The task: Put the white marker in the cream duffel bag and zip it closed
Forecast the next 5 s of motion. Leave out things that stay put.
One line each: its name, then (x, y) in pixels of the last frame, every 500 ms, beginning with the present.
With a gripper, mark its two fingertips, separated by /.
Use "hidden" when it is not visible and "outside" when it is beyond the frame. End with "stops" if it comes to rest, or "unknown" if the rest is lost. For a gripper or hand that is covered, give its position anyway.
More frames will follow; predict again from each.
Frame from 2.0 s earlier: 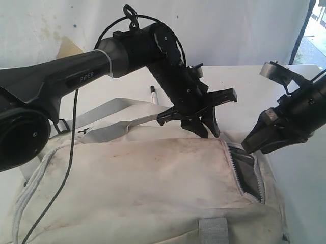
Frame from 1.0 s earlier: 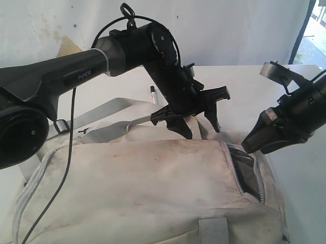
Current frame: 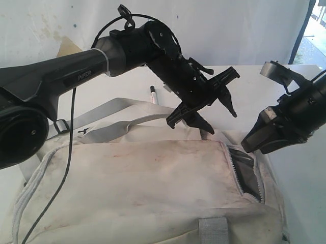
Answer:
robot's left gripper: (216, 133)/(240, 115) (205, 127)/(227, 107) (198, 135)/(220, 116) (198, 142)/(220, 123) (197, 150)/(214, 138) (201, 149)/(208, 144) (198, 150)/(211, 142) (198, 154)/(218, 141) (162, 112)/(190, 103) (157, 108)/(183, 101) (144, 90)/(169, 82)
robot's right gripper: (243, 150)/(259, 152) (242, 150)/(258, 152) (242, 149)/(258, 151) (242, 149)/(258, 151) (242, 149)/(258, 151) (242, 149)/(258, 151) (241, 148)/(257, 150) (241, 148)/(257, 150) (235, 142)/(259, 152) (218, 122)/(240, 131) (229, 139)/(251, 150)

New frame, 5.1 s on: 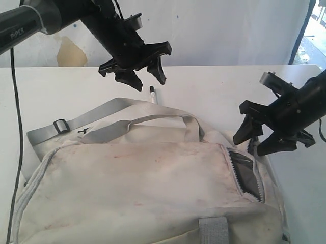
cream duffel bag: (152, 189) (145, 186) (157, 171) (162, 166) (162, 167) (162, 168) (162, 168) (162, 168) (162, 168) (165, 166) (167, 166)
robot's left gripper: (143, 90)/(168, 83) (143, 90)/(168, 83) (156, 89)/(180, 78) (166, 87)/(189, 72) (181, 106)/(206, 95) (192, 127)/(219, 121) (188, 118)/(216, 110) (174, 112)/(201, 106) (185, 123)/(210, 114) (196, 108)/(219, 96) (200, 105)/(214, 97)
robot's right gripper: (233, 143)/(256, 154) (224, 136)/(224, 137) (227, 80)/(227, 81) (227, 69)/(227, 70) stops

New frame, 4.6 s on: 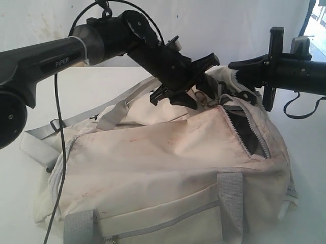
robot's left gripper: (199, 107)/(218, 96) (204, 115)/(222, 104) (219, 116)/(222, 114) (219, 109)/(220, 108) (197, 90)/(198, 89) (189, 101)/(190, 101) (201, 99)/(202, 98) (201, 89)/(202, 89) (207, 86)/(208, 85) (211, 82)/(212, 81) (204, 85)/(205, 85)
robot's right gripper: (227, 67)/(227, 68) (227, 70)/(227, 71) (227, 70)/(227, 70) (227, 68)/(227, 69) (227, 68)/(227, 69) (227, 65)/(228, 75) (227, 67)/(233, 84) (240, 66)/(252, 75) (216, 84)/(229, 86) (223, 92)/(234, 91) (229, 98)/(230, 98)

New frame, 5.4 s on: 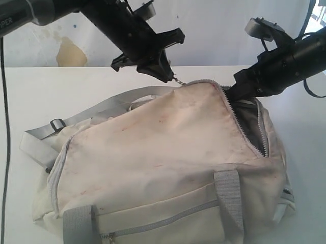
cream duffel bag: (164, 166) (163, 167) (163, 169) (163, 170) (162, 174) (162, 174) (162, 174) (162, 174) (162, 172) (162, 173) (161, 178)
robot's left gripper: (172, 79)/(173, 79) (108, 106)/(109, 107) (68, 124)/(69, 124) (72, 114)/(98, 119) (82, 106)/(101, 107) (82, 107)/(101, 106) (78, 108)/(96, 108) (78, 107)/(96, 107) (71, 106)/(90, 103) (51, 103)/(70, 98) (53, 96)/(71, 91)
robot's right gripper: (229, 98)/(230, 98) (236, 103)/(236, 103) (244, 116)/(244, 116) (241, 115)/(245, 115) (232, 86)/(249, 92) (209, 103)/(227, 107) (209, 115)/(226, 118) (215, 119)/(217, 120) (200, 99)/(201, 100) (138, 160)/(140, 159) outside

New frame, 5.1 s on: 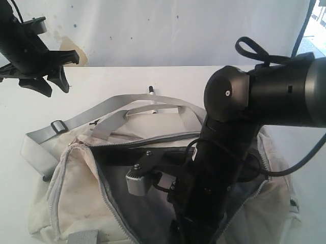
robot's left gripper: (53, 95)/(71, 91) (61, 92)/(79, 86) (87, 89)/(102, 88) (118, 80)/(131, 77) (138, 66)/(165, 61) (137, 79)/(162, 75) (137, 90)/(160, 85) (140, 95)/(145, 94) (95, 76)/(95, 76) (73, 86)/(73, 85) (56, 119)/(57, 119)
robot's right gripper: outside (159, 215)/(179, 185) (204, 117)/(233, 110) (241, 117)/(270, 119) (241, 124)/(271, 126) (241, 123)/(271, 125) (242, 122)/(271, 124) (241, 121)/(270, 123) (201, 79)/(218, 88) (184, 80)/(185, 81) (160, 87)/(160, 87)

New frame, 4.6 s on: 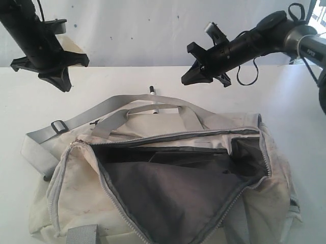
robot's left gripper: (70, 90)/(70, 90) (54, 124)/(54, 124) (49, 122)/(49, 122) (49, 122)/(49, 122) (49, 122)/(49, 122) (49, 122)/(49, 122) (49, 122)/(49, 122) (49, 122)/(49, 122) (48, 124)/(48, 124) (48, 123)/(48, 123) (49, 121)/(49, 121)
robot's right gripper: (182, 81)/(182, 81) (145, 90)/(145, 90) (148, 91)/(148, 91) (156, 88)/(156, 88) (155, 102)/(155, 102) (145, 109)/(145, 109) (143, 106)/(153, 106) (147, 107)/(157, 106) (163, 110)/(172, 106) (179, 88)/(188, 84) (173, 88)/(185, 81)

